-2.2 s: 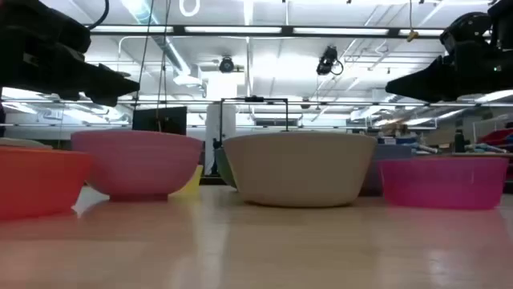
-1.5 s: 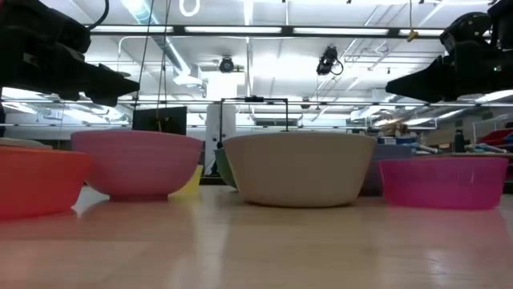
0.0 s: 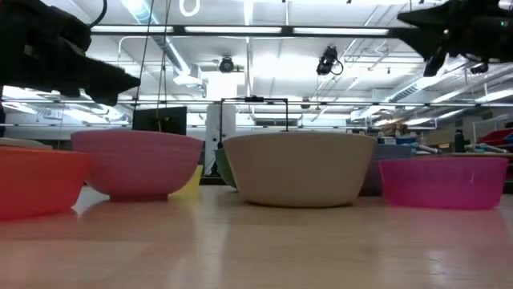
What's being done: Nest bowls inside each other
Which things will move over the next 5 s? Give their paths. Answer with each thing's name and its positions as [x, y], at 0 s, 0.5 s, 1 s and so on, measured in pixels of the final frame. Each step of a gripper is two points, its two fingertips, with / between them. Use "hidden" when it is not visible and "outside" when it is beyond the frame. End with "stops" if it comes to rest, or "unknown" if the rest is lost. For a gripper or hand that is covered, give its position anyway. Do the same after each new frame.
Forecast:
blue-gray bowl: [372, 169] [372, 169] [372, 169] [372, 169] [372, 169] [372, 169] [372, 169] [372, 169] [353, 128] [326, 84] [305, 111]
robot's left gripper: [138, 81]/[123, 71] outside outside outside [136, 64]/[140, 60] [137, 91]/[127, 91] [136, 90]/[130, 89] [140, 89]/[135, 87] [149, 85]/[144, 83] [155, 82]/[152, 79] [155, 82]/[153, 79]
robot's right gripper: [396, 16]/[392, 28] outside outside outside [342, 62]/[349, 61] [356, 105]/[365, 102] [364, 138]/[374, 134] [368, 172]/[380, 168] [367, 168]/[368, 168] [339, 80]/[339, 80] [311, 127]/[311, 127]

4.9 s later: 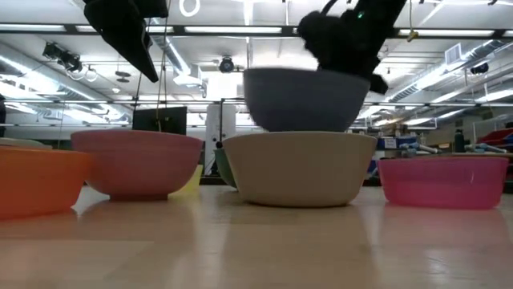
blue-gray bowl: [306, 102] [301, 146] [303, 148] [304, 150] [305, 153] [304, 156] [301, 160] stops
light pink bowl: [137, 164] [137, 164] [137, 164] [137, 164] [137, 164] [137, 164] [137, 164] [137, 164] [138, 164] [139, 164] [174, 121]
orange bowl: [24, 182] [24, 182] [24, 182] [24, 182] [24, 182] [24, 182] [24, 182] [24, 182] [24, 182] [23, 182] [13, 181]
robot's left gripper: [157, 81]/[154, 78] [144, 87]/[142, 84] [144, 87]/[142, 84] [146, 87]/[143, 83] [146, 86]/[144, 83] [148, 86]/[146, 82] [113, 95]/[110, 89] [110, 133]/[120, 129] [102, 160]/[111, 161] [116, 169]/[118, 169] [176, 108]/[176, 108]
robot's right gripper: [318, 118]/[318, 118] [306, 123]/[316, 129] [315, 94]/[328, 107] [307, 107]/[318, 114] [311, 102]/[315, 104] [326, 120]/[326, 120] [347, 36]/[347, 37] [362, 54]/[371, 60] [358, 80]/[371, 84] [356, 79]/[368, 81] [353, 76]/[365, 78]

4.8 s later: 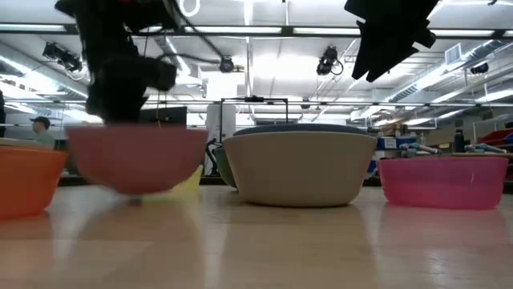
light pink bowl: [136, 158] [232, 64] [271, 107] [280, 113] [289, 132] [290, 133] [292, 133] stops
robot's left gripper: [137, 151]/[137, 151] [221, 89]/[221, 89] [250, 122]/[251, 122] [259, 115]/[264, 110] [268, 89]/[278, 76] outside outside outside [186, 19]/[190, 14] stops
robot's right gripper: [354, 78]/[367, 80] [353, 73]/[365, 75] [368, 58]/[380, 61] [368, 59]/[381, 62] [358, 51]/[372, 56] [302, 64]/[314, 76] [262, 104]/[273, 116] [258, 96]/[269, 107] [249, 74]/[260, 83] [217, 118]/[232, 125] [215, 153]/[232, 155]

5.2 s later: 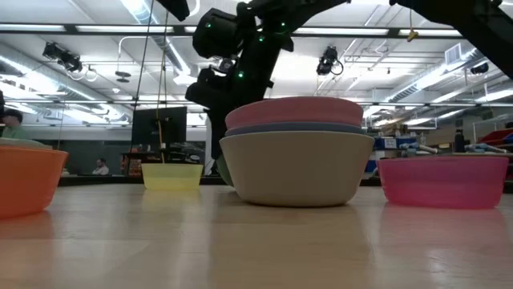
green ribbed bowl: [248, 169] [267, 128] [286, 87] [299, 61] [294, 85] [293, 101] [295, 115] [299, 116] stops
robot's left gripper: [183, 21]/[187, 17] [183, 21]/[187, 17] [185, 19]/[190, 17] [185, 18]/[191, 16] [185, 18]/[191, 16] [185, 18]/[191, 16] [185, 18]/[191, 17] [152, 28]/[150, 23] [74, 79]/[52, 71] [41, 118]/[14, 112] [8, 159]/outside
robot's right gripper: [216, 157]/[230, 158] [232, 155]/[232, 155] [268, 76]/[268, 76] [285, 34]/[285, 34] [270, 57]/[270, 57] [268, 85]/[268, 85] [278, 84]/[282, 92] [350, 60]/[354, 66] [367, 40]/[377, 41] [393, 79]/[405, 76] [396, 81]/[408, 78]

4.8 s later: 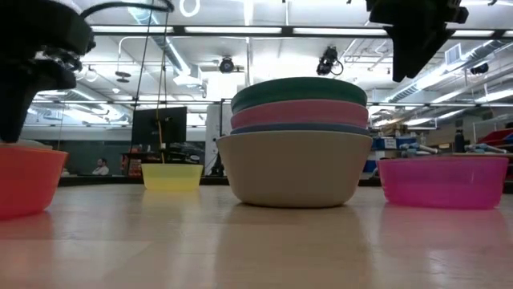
blue-gray bowl: [299, 159] [299, 159] [299, 159] [299, 159] [299, 159] [293, 158] [288, 158] stops
light pink bowl: [299, 136] [299, 136] [299, 136] [299, 136] [299, 136] [292, 136] [286, 136] stops
green ribbed bowl: [299, 116] [299, 116] [299, 116] [299, 116] [299, 116] [292, 116] [286, 115] stops
orange bowl: [13, 181] [11, 181] [31, 157] [180, 49] [263, 41] [282, 84] hidden [293, 100] hidden hidden hidden
robot's left gripper: [11, 142]/outside outside [7, 156]/[6, 156] [212, 22]/[212, 22] [266, 58]/[266, 58] [261, 115]/[261, 115] [263, 121]/[263, 121] [277, 118]/[279, 115] [269, 115]/[276, 102] [273, 101]/[280, 86] [272, 102]/[282, 80]
robot's right gripper: [396, 81]/[408, 78] [396, 81]/[408, 78] [396, 81]/[408, 78] [400, 81]/[411, 77] [411, 64]/[424, 63] [418, 58]/[430, 59] [419, 58]/[431, 59] [419, 59]/[431, 59] [420, 59]/[433, 60] [424, 60]/[436, 61] [424, 60]/[437, 61]

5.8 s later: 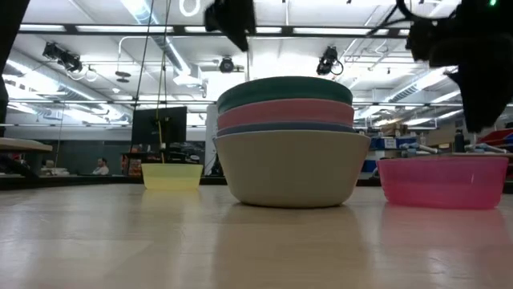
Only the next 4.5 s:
translucent magenta bowl: [442, 183] [442, 183] [443, 182] [415, 124] [332, 63] hidden hidden hidden hidden hidden
robot's left gripper: [245, 50]/[252, 33] [187, 30]/[192, 24] [125, 36]/[131, 30] [112, 62]/[118, 46] [138, 82]/[145, 73] [147, 75]/[154, 65] [151, 73]/[160, 65] [164, 131]/[155, 135] [157, 160]/[147, 162] [168, 183]/[160, 187]
robot's right gripper: [473, 132]/[485, 127] [452, 165]/[467, 162] [445, 188]/[452, 187] [449, 139]/[449, 139] [317, 55]/[317, 55] [299, 93]/[300, 95] [300, 79]/[310, 88] [331, 24]/[341, 36] [335, 55]/[345, 62] [335, 72]/[345, 77]

